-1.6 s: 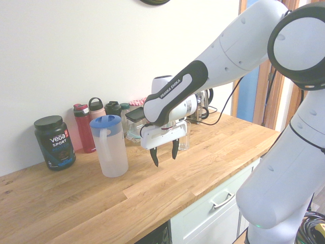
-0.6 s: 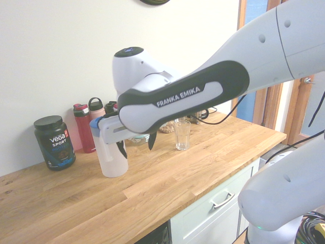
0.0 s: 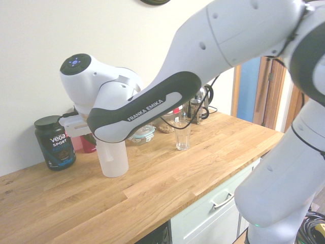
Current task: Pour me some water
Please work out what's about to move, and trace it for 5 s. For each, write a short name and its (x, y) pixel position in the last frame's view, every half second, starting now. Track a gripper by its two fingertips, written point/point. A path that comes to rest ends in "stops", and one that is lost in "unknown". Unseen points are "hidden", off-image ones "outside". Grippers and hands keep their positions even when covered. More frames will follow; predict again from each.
translucent pitcher with blue lid: (110, 146) (110, 146) (110, 145) (108, 144) (110, 145) (123, 149) (149, 146) (176, 138) (197, 133) (212, 125) (216, 116)
white gripper with black fingers: (97, 146)/(123, 139) (93, 145)/(120, 138) (92, 144)/(116, 138) (97, 144)/(110, 141) (104, 144)/(112, 142) (124, 144)/(131, 139) (157, 138)/(162, 132) (186, 130)/(189, 125) (208, 123)/(211, 119) (225, 114)/(227, 111) (227, 106)/(228, 103)

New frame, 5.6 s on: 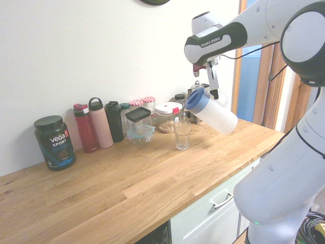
translucent pitcher with blue lid: (212, 110) (214, 113) (213, 114) (210, 112) (210, 116) (214, 125) (200, 123) (158, 130) (129, 136) (111, 142) (116, 147)
white gripper with black fingers: (216, 100)/(217, 97) (216, 102)/(216, 100) (214, 104)/(214, 101) (213, 102)/(214, 99) (218, 105)/(219, 102) (226, 115)/(228, 112) (211, 116)/(216, 113) (167, 125)/(171, 121) (134, 136)/(139, 133) (111, 147)/(119, 144) (116, 154)/(125, 151)

